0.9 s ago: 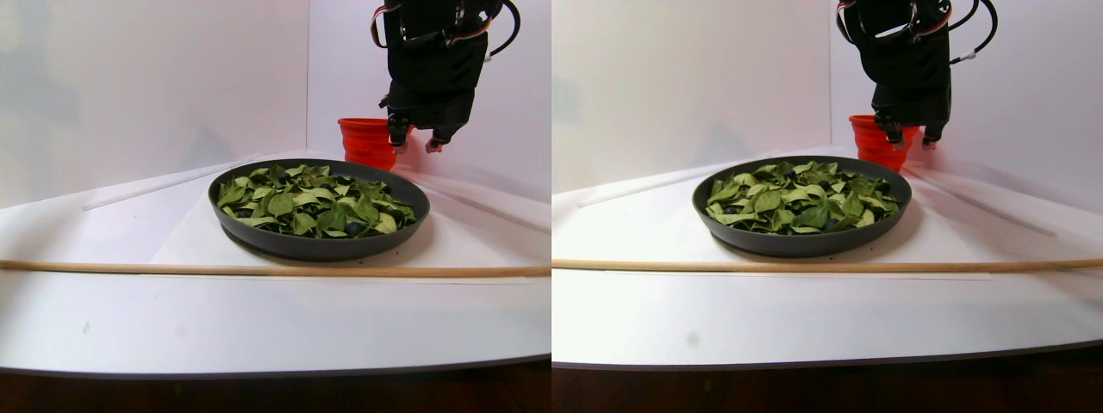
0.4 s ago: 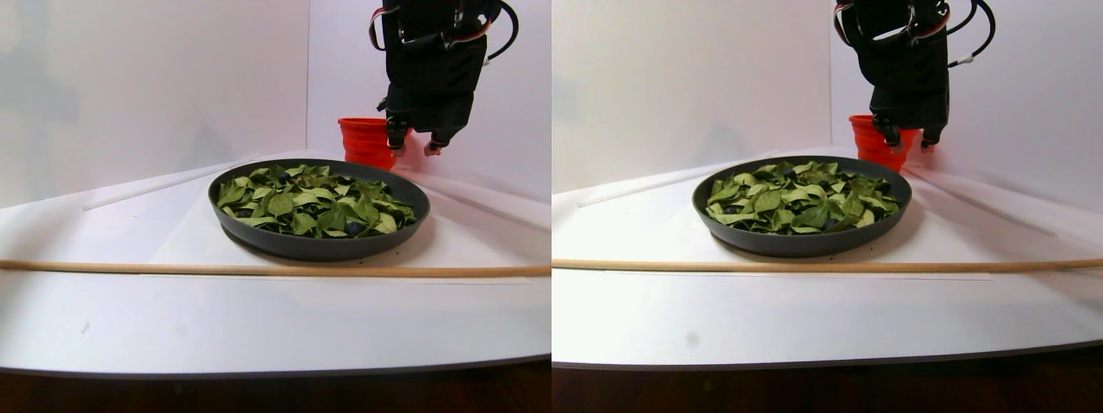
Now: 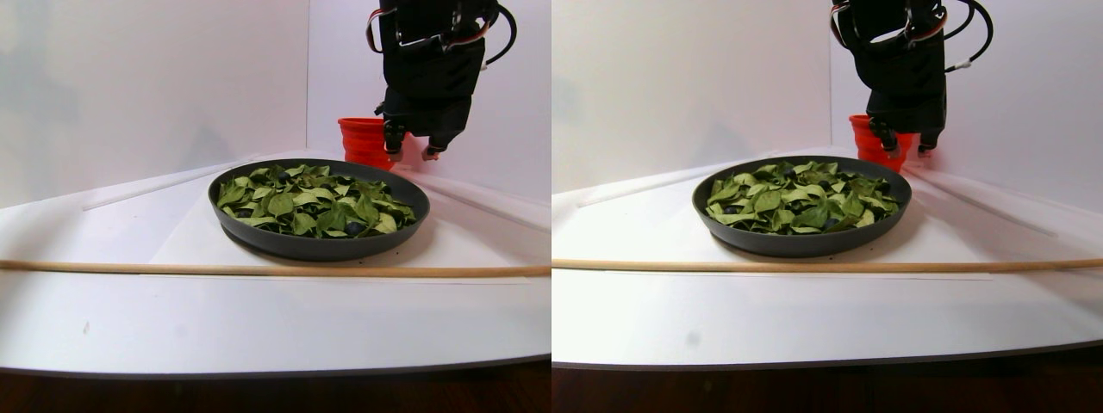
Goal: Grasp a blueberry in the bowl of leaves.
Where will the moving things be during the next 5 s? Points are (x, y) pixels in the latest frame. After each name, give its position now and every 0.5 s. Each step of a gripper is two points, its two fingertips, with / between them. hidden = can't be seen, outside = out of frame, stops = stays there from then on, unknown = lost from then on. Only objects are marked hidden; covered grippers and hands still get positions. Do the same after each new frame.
black robot gripper: (393, 157)/(427, 158) (381, 167)/(415, 169) (370, 150)/(403, 150) (350, 151)/(382, 151) (333, 160)/(365, 158) (322, 165)/(353, 163) (315, 170)/(346, 169) (314, 172)/(346, 170) (312, 179)/(344, 179) (309, 185)/(342, 185) (309, 187)/(341, 187)

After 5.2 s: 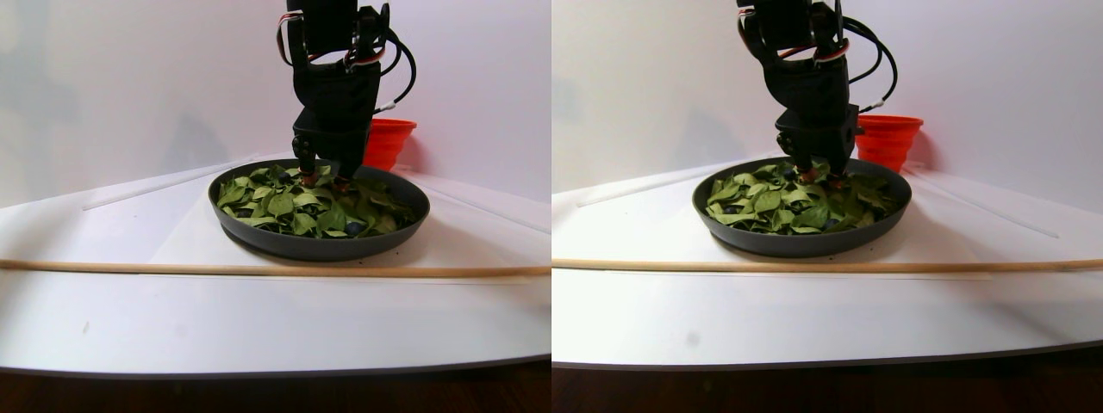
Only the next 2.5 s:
dark blueberry: hidden hidden (327, 189) (327, 189) (329, 186) (338, 165)
black robot gripper: (309, 188)/(341, 188) (309, 188)/(341, 189) (310, 189)/(341, 189) (314, 189)/(341, 189) (315, 188)/(343, 188) (326, 167)/(350, 167)

